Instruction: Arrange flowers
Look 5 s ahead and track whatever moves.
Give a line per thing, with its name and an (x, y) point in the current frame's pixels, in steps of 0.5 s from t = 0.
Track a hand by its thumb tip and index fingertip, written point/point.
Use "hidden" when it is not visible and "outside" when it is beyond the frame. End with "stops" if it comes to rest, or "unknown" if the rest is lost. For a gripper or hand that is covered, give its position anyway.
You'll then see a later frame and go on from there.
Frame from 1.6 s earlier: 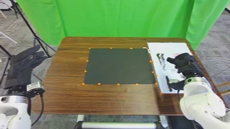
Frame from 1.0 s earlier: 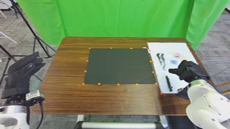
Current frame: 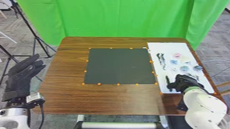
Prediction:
right hand: (167, 87)/(177, 90) (167, 87)/(175, 90) (166, 88)/(172, 90) (168, 88)/(172, 90) (168, 82)/(172, 87) (171, 81)/(177, 85) (170, 85)/(176, 88) (170, 86)/(175, 88) (169, 86)/(174, 89) (169, 84)/(174, 87) (171, 79)/(176, 82)

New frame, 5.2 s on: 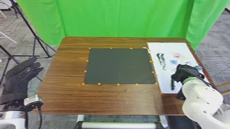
left hand: (30, 69)/(36, 57) (30, 69)/(37, 58) (31, 70)/(37, 58) (30, 69)/(37, 57) (30, 69)/(36, 57) (29, 69)/(35, 57) (28, 69)/(35, 57) (27, 69)/(34, 57) (29, 68)/(36, 56) (34, 67)/(41, 55) (41, 64)/(47, 53)
right hand: (172, 77)/(176, 81) (170, 81)/(174, 84) (169, 85)/(172, 88) (167, 85)/(170, 87) (166, 85)/(169, 87) (165, 84)/(168, 86) (161, 75)/(164, 77) (148, 66)/(152, 68) (126, 61)/(129, 63) (108, 64)/(111, 66) (102, 73)/(105, 75)

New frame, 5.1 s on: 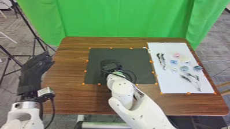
left hand: (42, 63)/(48, 52) (46, 59)/(52, 49) (47, 58)/(53, 49) (47, 60)/(53, 50) (42, 62)/(47, 52) (28, 70)/(33, 58) (29, 73)/(34, 60) (29, 75)/(35, 63) (29, 74)/(34, 62) (30, 75)/(35, 63) (30, 76)/(35, 64)
right hand: (102, 75)/(105, 76) (101, 77)/(104, 79) (99, 80)/(102, 81) (98, 80)/(102, 81) (96, 78)/(101, 78) (107, 67)/(116, 68) (144, 65)/(153, 68) (176, 65)/(184, 70) (189, 74)/(195, 77) (188, 77)/(194, 80) (188, 79)/(192, 82)

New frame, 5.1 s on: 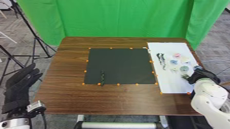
branched green sprig with buds: (191, 81) (191, 82) (190, 77) (176, 67) (162, 57) (145, 54) (127, 57) (118, 64) (115, 70) (115, 72) (113, 75)
left hand: (30, 76)/(35, 64) (30, 76)/(35, 64) (30, 76)/(35, 64) (29, 76)/(35, 63) (29, 75)/(34, 63) (29, 75)/(35, 62) (31, 73)/(36, 61) (33, 71)/(39, 59) (35, 70)/(41, 58) (37, 70)/(42, 58) (38, 70)/(43, 58)
right hand: (188, 80)/(192, 83) (190, 81)/(193, 83) (190, 76)/(193, 79) (177, 67)/(180, 70) (163, 57)/(167, 61) (146, 54)/(150, 58) (127, 57)/(131, 60) (117, 63)/(120, 66) (114, 69)/(117, 72) (112, 72)/(116, 75) (111, 74)/(115, 76)

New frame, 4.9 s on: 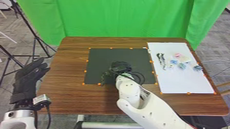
left hand: (38, 70)/(43, 58) (38, 70)/(43, 58) (38, 70)/(43, 58) (38, 70)/(44, 59) (38, 71)/(43, 60) (36, 72)/(41, 61) (35, 74)/(39, 61) (36, 74)/(41, 62) (38, 74)/(43, 62) (39, 73)/(44, 61) (40, 73)/(45, 61)
right hand: (111, 74)/(115, 76) (110, 74)/(114, 77) (109, 75)/(114, 77) (106, 74)/(113, 76) (105, 70)/(113, 72) (111, 61)/(120, 64) (121, 52)/(130, 56) (147, 48)/(154, 51) (156, 53)/(161, 55) (158, 59)/(163, 61) (158, 62)/(163, 63)

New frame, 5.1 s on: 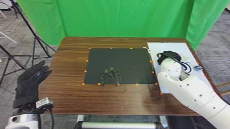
forked leafy green sprig: (162, 61) (163, 60) (163, 59) (154, 51) (144, 49) (138, 62) (134, 71) (134, 74) (134, 74) stops
right hand: (158, 62)/(162, 63) (160, 62)/(163, 63) (160, 60)/(163, 62) (151, 52)/(154, 54) (140, 51)/(144, 54) (136, 64)/(139, 67) (132, 74)/(136, 76) (132, 76)/(136, 78) (130, 76)/(136, 78) (129, 73)/(137, 75) (130, 67)/(139, 70)

